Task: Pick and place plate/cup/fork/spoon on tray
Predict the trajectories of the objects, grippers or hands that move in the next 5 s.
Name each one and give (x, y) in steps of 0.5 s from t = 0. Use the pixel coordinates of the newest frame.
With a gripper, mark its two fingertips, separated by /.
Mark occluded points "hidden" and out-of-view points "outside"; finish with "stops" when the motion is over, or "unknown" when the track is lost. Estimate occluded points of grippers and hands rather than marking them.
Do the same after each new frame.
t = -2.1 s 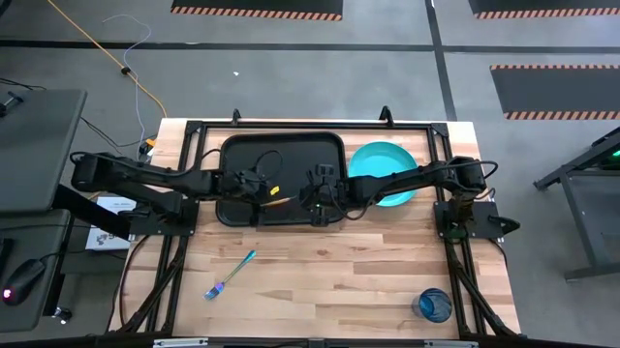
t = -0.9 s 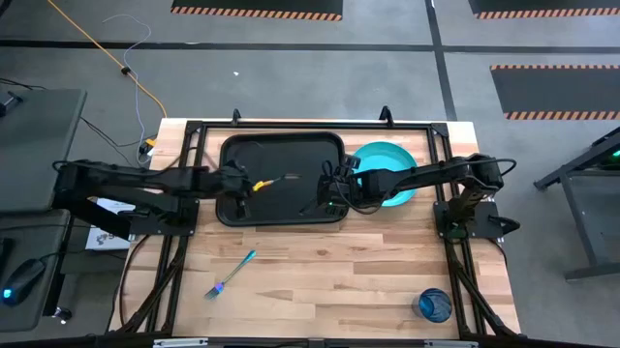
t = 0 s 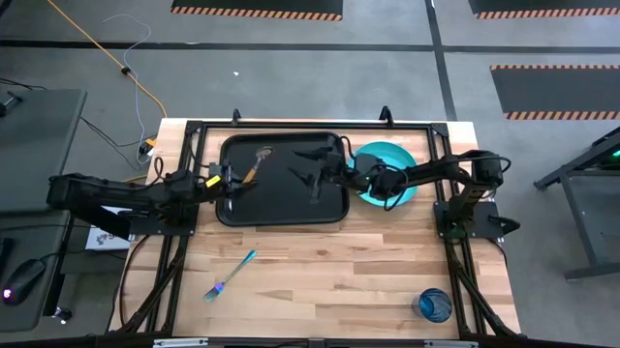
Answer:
spoon with wooden handle: (256, 167) (261, 169) (267, 171) (276, 173) (298, 178) (321, 184) (323, 182) (325, 181) (327, 181) stops
left gripper: (249, 184)/(246, 180) (256, 185)/(252, 182) (262, 187)/(259, 183) (267, 188)/(263, 184) (264, 188)/(261, 179) stops
right gripper: (293, 152)/(288, 168) (287, 153)/(285, 165) (282, 155)/(281, 163) (280, 157)/(283, 161) (297, 160)/(300, 164) (314, 163)/(318, 166) (317, 163)/(322, 165) (321, 163)/(326, 165) (323, 165)/(328, 167) (325, 164)/(331, 166) (322, 163)/(333, 165)

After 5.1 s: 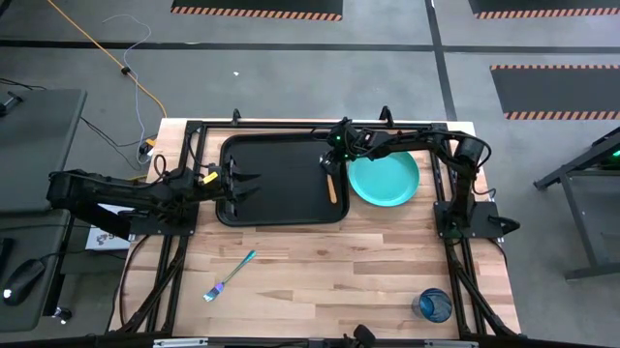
turquoise plate: (383, 174) (383, 174) (383, 174) (385, 171) (377, 168) (331, 172) (284, 175) (278, 175) stops
right gripper: (321, 162)/(333, 165) (339, 174)/(347, 182) (359, 190)/(362, 200) (368, 193)/(370, 201) (365, 192)/(365, 197) (328, 196)/(328, 201) (290, 200)/(290, 205) (282, 200)/(282, 205) (281, 200)/(281, 208) (290, 195)/(290, 205) (308, 186)/(307, 198)

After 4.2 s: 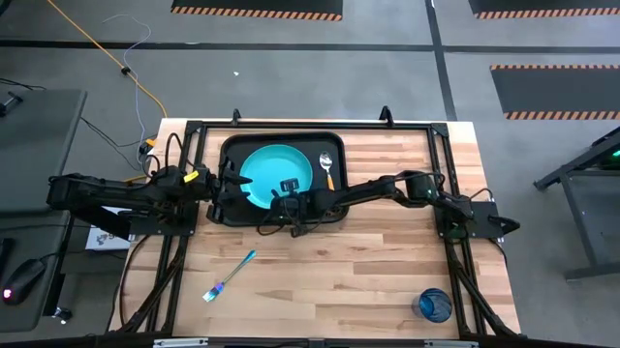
iridescent fork: (230, 276) (230, 276) (230, 276) (230, 276) (230, 276) (230, 276) (230, 276) (233, 268) (240, 249) (248, 230) (274, 167)
left gripper: (251, 193)/(254, 181) (252, 193)/(255, 181) (253, 193)/(255, 181) (254, 194)/(256, 182) (252, 205)/(255, 193) (240, 242)/(245, 231) (224, 276)/(235, 267) (225, 274)/(235, 266) (234, 254)/(240, 248) (242, 234)/(245, 231) (273, 170)/(271, 166)
right gripper: (280, 200)/(280, 210) (297, 191)/(297, 203) (315, 182)/(313, 195) (328, 175)/(326, 189) (326, 171)/(325, 186) (324, 162)/(321, 178) (324, 162)/(321, 178) (323, 163)/(320, 179) (322, 165)/(320, 180) (322, 166)/(319, 182) (321, 158)/(318, 171)

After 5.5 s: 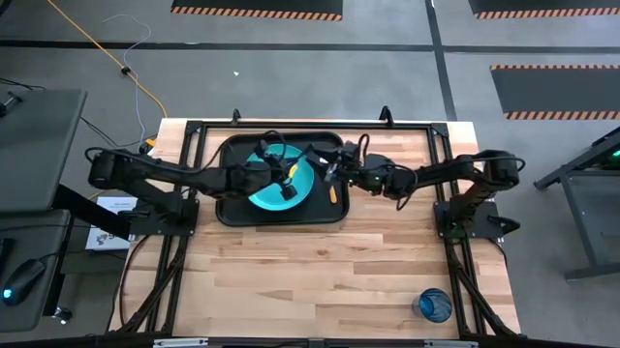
iridescent fork: (294, 162) (297, 163) (308, 160) (319, 156) (311, 157) (295, 162) (289, 158) (288, 158) (284, 151) (288, 143) (291, 143)
left gripper: (293, 166)/(290, 162) (295, 167)/(293, 163) (292, 165)/(288, 159) (288, 163)/(283, 154) (268, 167)/(263, 155) (259, 170)/(258, 158) (268, 172)/(266, 160) (277, 167)/(275, 160) (271, 158)/(269, 154) (271, 151)/(269, 148) (273, 150)/(271, 147)
right gripper: (310, 149)/(305, 160) (307, 153)/(309, 157) (315, 149)/(317, 153) (324, 146)/(325, 150) (315, 148)/(316, 152) (311, 151)/(312, 155) (308, 147)/(309, 151) (307, 145)/(308, 149) (300, 141)/(300, 146) (311, 134)/(312, 149) (317, 133)/(318, 149)

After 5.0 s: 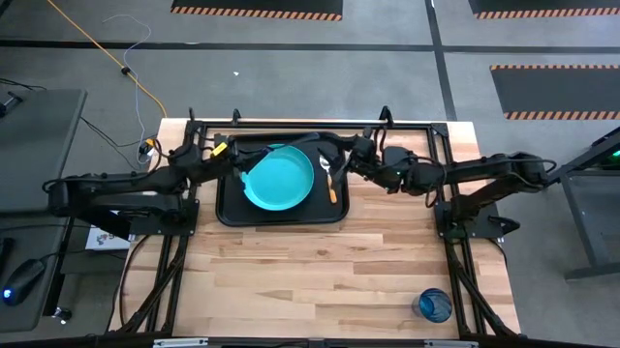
iridescent fork: (291, 143) (297, 142) (293, 157) (291, 163) (293, 168) (300, 173) (303, 173) (320, 168) (327, 162) (322, 166) (325, 168)
left gripper: (273, 150)/(271, 147) (273, 147)/(271, 144) (265, 159)/(265, 156) (271, 162)/(271, 159) (285, 166)/(287, 163) (293, 170)/(295, 167) (294, 171)/(299, 167) (284, 156)/(285, 145) (259, 160)/(260, 148) (244, 170)/(245, 160) (242, 174)/(243, 164)
right gripper: (317, 133)/(318, 149) (327, 140)/(326, 157) (347, 149)/(344, 164) (340, 166)/(339, 180) (325, 169)/(322, 183) (319, 174)/(316, 186) (316, 179)/(317, 184) (324, 170)/(324, 174) (326, 165)/(328, 168) (321, 167)/(325, 169) (323, 169)/(326, 170)

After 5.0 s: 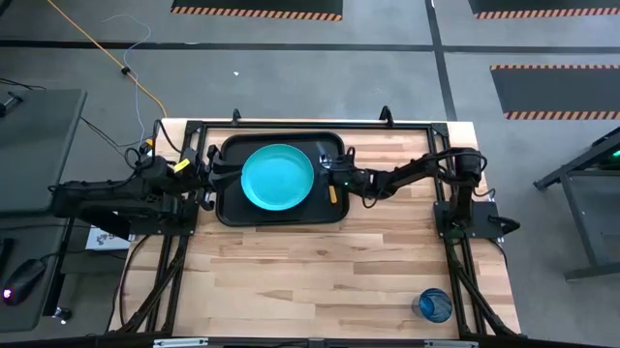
iridescent fork: (325, 168) (326, 168) (320, 170) (320, 173) (320, 175) (321, 179) stops
right gripper: (323, 169)/(326, 170) (325, 171)/(328, 172) (318, 173)/(322, 173) (318, 174)/(322, 174) (318, 175)/(322, 175) (317, 177)/(323, 177) (314, 177)/(324, 177) (313, 171)/(323, 174) (325, 168)/(329, 181) (341, 165)/(337, 191) (355, 178)/(345, 217)

